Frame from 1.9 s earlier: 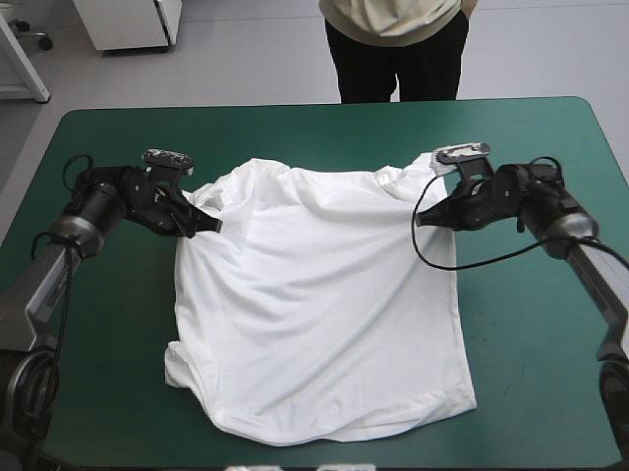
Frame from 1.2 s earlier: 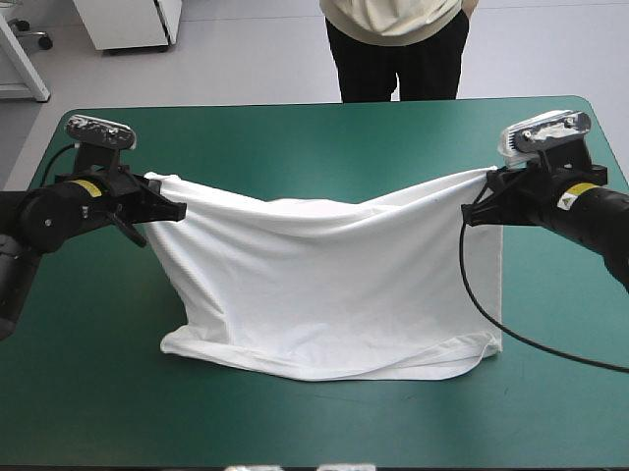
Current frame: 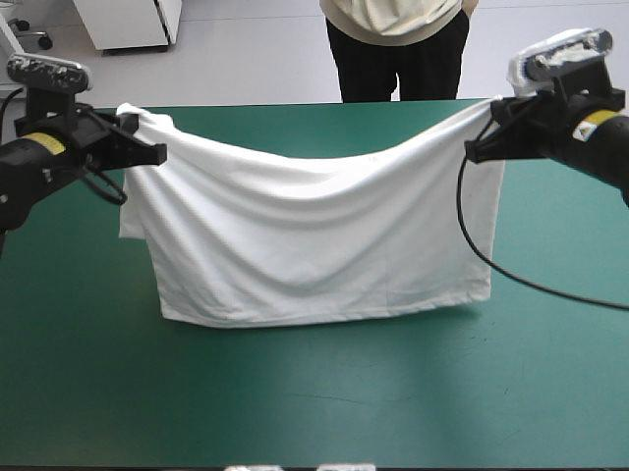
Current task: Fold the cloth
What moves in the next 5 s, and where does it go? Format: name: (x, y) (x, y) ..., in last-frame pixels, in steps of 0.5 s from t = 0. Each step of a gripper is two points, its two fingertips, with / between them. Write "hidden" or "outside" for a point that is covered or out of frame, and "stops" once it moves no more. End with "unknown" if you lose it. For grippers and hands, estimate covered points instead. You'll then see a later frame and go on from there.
white T-shirt: (316, 226) (307, 98) (320, 181) (323, 213) (324, 240) (322, 261) (320, 282) (319, 288) stops
left gripper: (132, 119)/(137, 121) (133, 21)/(137, 24) (184, 157)/(187, 158) (177, 229)/(181, 231) (172, 283)/(176, 286) (167, 313)/(171, 316) (163, 343)/(167, 346) (161, 323)/(170, 328) (160, 278)/(178, 286) (160, 254)/(182, 264) (160, 256)/(182, 266)
right gripper: (491, 108)/(495, 104) (475, 17)/(479, 13) (450, 143)/(453, 140) (462, 230)/(465, 227) (469, 293)/(472, 290) (469, 322)/(472, 319) (470, 352)/(473, 349) (474, 341)/(480, 334) (480, 308)/(490, 296) (480, 294)/(493, 280) (483, 291)/(491, 283)

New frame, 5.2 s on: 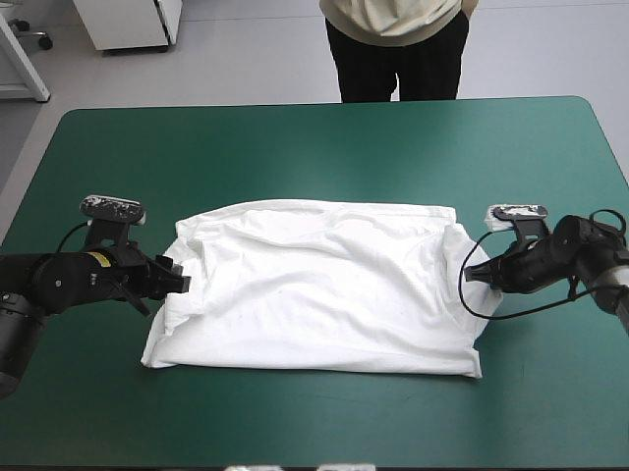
left gripper: (160, 258)/(182, 268) (157, 255)/(179, 266) (153, 255)/(175, 266) (150, 275)/(172, 285) (148, 306)/(171, 314) (146, 337)/(170, 343) (147, 352)/(168, 357) (151, 355)/(163, 360) (155, 358)/(159, 360) (157, 347)/(160, 349) (159, 321)/(163, 323)
right gripper: (488, 286)/(491, 283) (448, 296)/(451, 293) (402, 315)/(406, 312) (407, 327)/(413, 319) (434, 338)/(440, 324) (460, 349)/(468, 328) (471, 354)/(479, 330) (466, 365)/(475, 341) (455, 377)/(465, 355) (448, 364)/(457, 347) (452, 336)/(459, 324)

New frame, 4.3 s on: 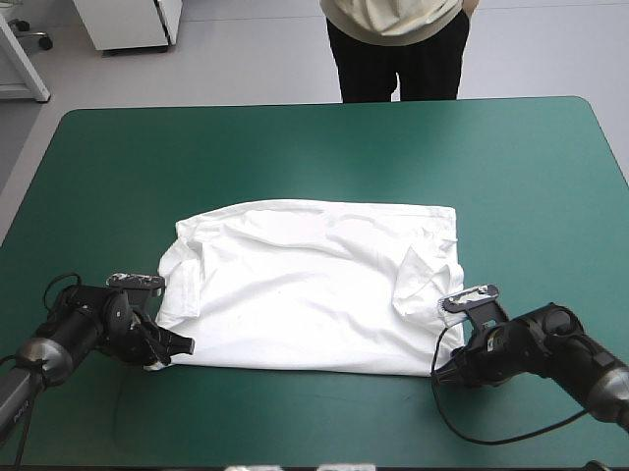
white T-shirt: (313, 288) (315, 285) (316, 282) (317, 279) (319, 272) (319, 268) stops
left gripper: (155, 358)/(159, 360) (158, 332)/(162, 334) (161, 306)/(165, 308) (164, 279)/(168, 281) (185, 249)/(189, 251) (188, 239)/(195, 243) (189, 209)/(210, 216) (225, 204)/(246, 212) (274, 234)/(292, 241) (292, 254)/(305, 258) (293, 254)/(306, 258)
right gripper: (446, 376)/(456, 356) (450, 348)/(458, 333) (455, 319)/(460, 310) (459, 291)/(462, 287) (452, 253)/(455, 250) (453, 242)/(461, 238) (482, 225)/(502, 217) (523, 240)/(545, 224) (517, 277)/(538, 258) (485, 273)/(499, 256) (462, 275)/(469, 258)

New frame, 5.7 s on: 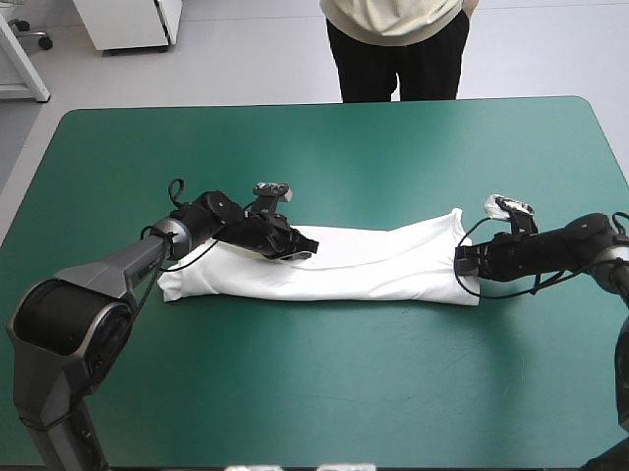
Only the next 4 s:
white T-shirt: (322, 263) (316, 262) (284, 254) (259, 256) (247, 259) stops
left gripper: (294, 254)/(307, 258) (294, 254)/(307, 258) (190, 178)/(207, 182) (111, 182)/(125, 185) (114, 181)/(127, 185) (112, 178)/(126, 182) (114, 178)/(128, 182) stops
right gripper: (457, 266)/(459, 262) (440, 247)/(442, 243) (363, 210)/(366, 206) (262, 221)/(265, 217) (210, 253)/(217, 249) (226, 243)/(245, 239) (292, 242)/(311, 236) (316, 260)/(329, 247) (313, 262)/(319, 255)

